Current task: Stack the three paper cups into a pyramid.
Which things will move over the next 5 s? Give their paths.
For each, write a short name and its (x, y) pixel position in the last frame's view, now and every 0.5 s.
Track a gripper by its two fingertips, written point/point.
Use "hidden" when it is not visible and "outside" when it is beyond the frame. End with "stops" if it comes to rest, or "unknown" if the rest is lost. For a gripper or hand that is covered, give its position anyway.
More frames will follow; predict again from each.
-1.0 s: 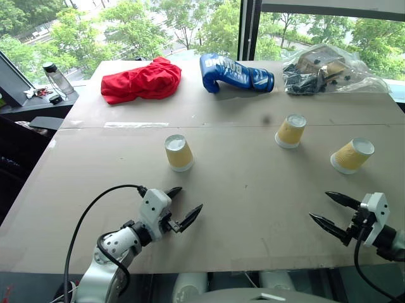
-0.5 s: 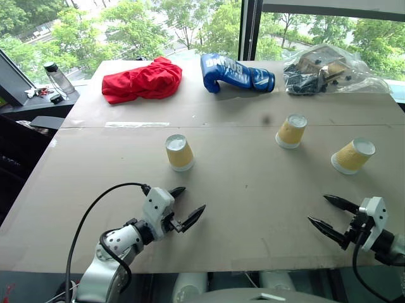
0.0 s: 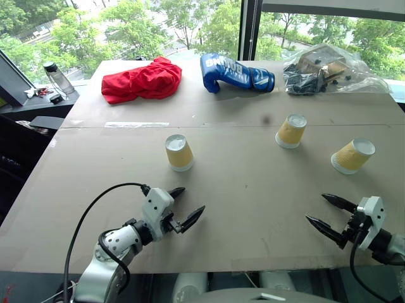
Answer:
yellow paper cup: (179, 153) (179, 153) (179, 153) (179, 153) (179, 153) (184, 151) (211, 148) (244, 153) (243, 154) stops
left gripper: (185, 188)/(205, 206) (182, 189)/(202, 206) (176, 171)/(199, 186) (169, 151)/(194, 163) (165, 136)/(191, 145) (173, 135)/(193, 143) (204, 131)/(221, 141) (242, 134)/(257, 150) (242, 125)/(256, 149) (227, 102)/(239, 131) (225, 103)/(237, 134)
right gripper: (305, 215)/(321, 194) (304, 215)/(319, 193) (296, 207)/(311, 182) (287, 197)/(301, 169) (282, 191)/(296, 160) (284, 189)/(297, 159) (292, 185)/(307, 156) (301, 186)/(318, 160) (297, 166)/(318, 147) (289, 123)/(316, 117) (279, 120)/(305, 116)

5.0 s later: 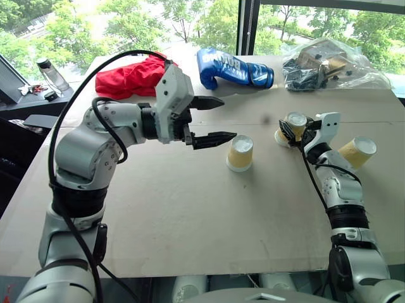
yellow paper cup: (291, 131) (291, 131) (279, 143) (268, 155) (269, 156) stops
yellow paper cup: (352, 156) (352, 156) (352, 156) (352, 156) (352, 156) (352, 156) (347, 153) (319, 140) (291, 126) (267, 127) (265, 130)
left gripper: (225, 103)/(237, 134) (220, 112)/(233, 141) (211, 124)/(223, 154) (201, 136)/(213, 167) (221, 130)/(231, 163) (246, 124)/(254, 159) (257, 120)/(265, 156) (239, 123)/(249, 156) (220, 125)/(232, 155) (213, 127)/(225, 157) (215, 128)/(227, 157)
right gripper: (279, 120)/(305, 116) (283, 121)/(305, 116) (269, 135)/(290, 126) (256, 149)/(275, 136) (286, 148)/(311, 138) (325, 146)/(355, 142) (342, 142)/(374, 140) (314, 129)/(341, 123) (285, 116)/(308, 105) (259, 117)/(278, 104) (256, 124)/(274, 107)

